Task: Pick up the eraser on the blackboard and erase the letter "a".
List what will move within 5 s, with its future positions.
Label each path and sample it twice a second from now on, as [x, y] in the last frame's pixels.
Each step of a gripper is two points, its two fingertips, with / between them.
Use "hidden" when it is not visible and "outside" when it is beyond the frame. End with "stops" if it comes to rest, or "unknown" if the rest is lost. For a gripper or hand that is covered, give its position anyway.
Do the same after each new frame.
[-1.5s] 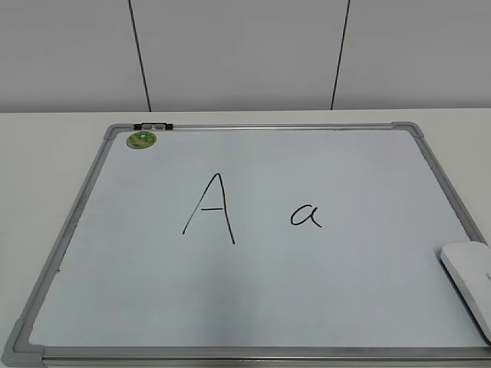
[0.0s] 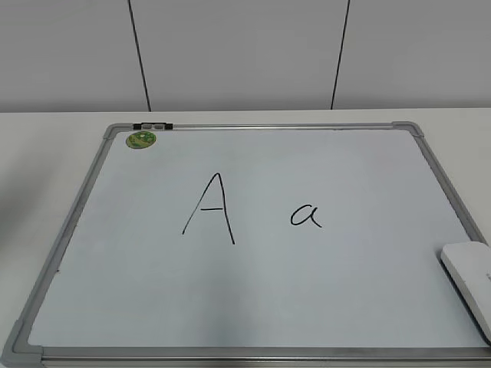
robot's left gripper: outside [21, 166]/[40, 166] [35, 158]/[54, 158] [46, 188]/[64, 187] [58, 185]/[75, 185] [58, 203]/[75, 203] [62, 207]/[77, 206] [64, 206]/[77, 205] [66, 205]/[76, 205] [68, 207]/[78, 206] [74, 206]/[75, 206]

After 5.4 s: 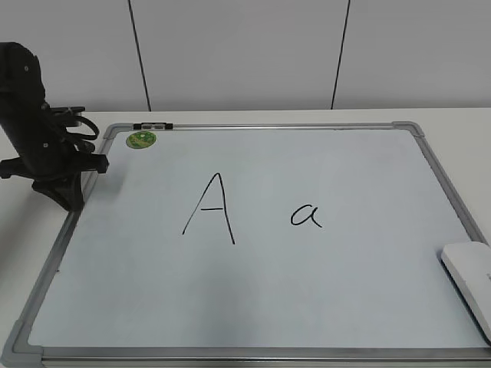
white eraser: [486, 291] [486, 291] [486, 291] [486, 291] [486, 291] [486, 291] [486, 291] [486, 291] [480, 280] [443, 234] [382, 204]
robot's right gripper: outside outside outside [482, 278]/outside [465, 288]/outside [458, 301]/outside [463, 302]/outside [465, 301]/outside [458, 295]/outside [422, 240]/[463, 239] [357, 199]/[393, 195]

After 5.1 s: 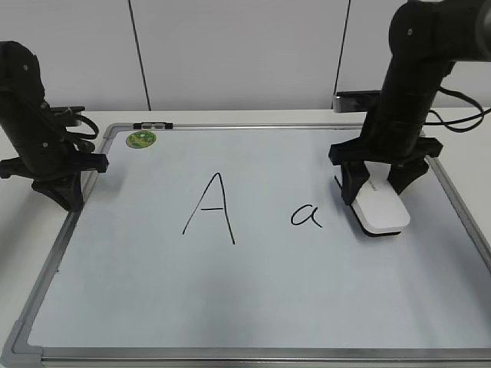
white eraser: [372, 199] [353, 219] [326, 224] [310, 224] [317, 219] [318, 218] [306, 223] [299, 226] [325, 213] [324, 216] [322, 219]
robot's right gripper: [349, 201]/[384, 197] [331, 223]/[364, 218] [300, 225]/[332, 218] [285, 234]/[317, 223] [303, 220]/[336, 217] [299, 218]/[332, 217] [272, 230]/[306, 226] [276, 229]/[309, 224] [306, 215]/[339, 214] [306, 221]/[339, 215] [300, 225]/[332, 216]

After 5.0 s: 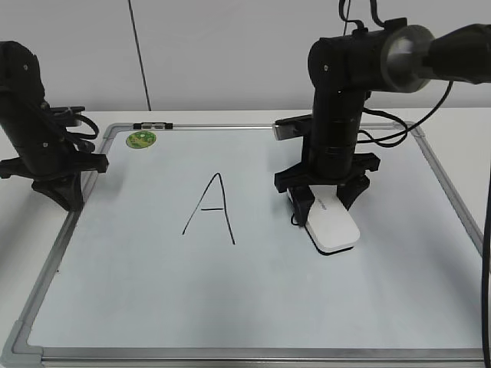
white eraser: [323, 219] [305, 227] [290, 215] [345, 143] [425, 120] [453, 168] [462, 192] [456, 196] [450, 200] [449, 202] [448, 204]
robot's right gripper: [300, 225]/[332, 216] [281, 235]/[313, 222] [268, 227]/[300, 214] [320, 142]/[356, 132] [405, 121]/[446, 115] [441, 176]/[483, 175] [428, 195]/[465, 196] [432, 191]/[470, 191] [428, 205]/[465, 205] [426, 207]/[463, 207] [417, 202]/[462, 203]

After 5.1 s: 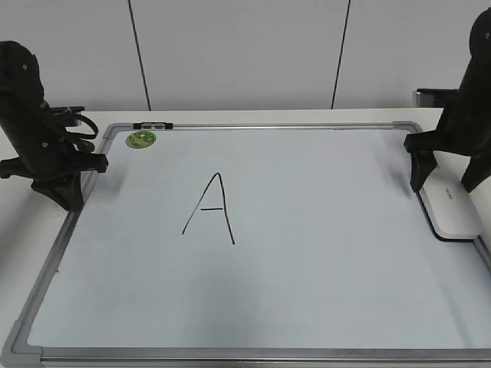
robot's left gripper: [75, 207]/[77, 207] [58, 209]/[90, 206] [41, 187]/[81, 185] [2, 159]/[47, 159] outside/[12, 104] outside outside outside outside stops
robot's right gripper: [417, 191]/[462, 192] [417, 180]/[462, 180] [423, 157]/[467, 158] [447, 79]/[488, 85] [459, 71]/outside outside outside outside outside stops

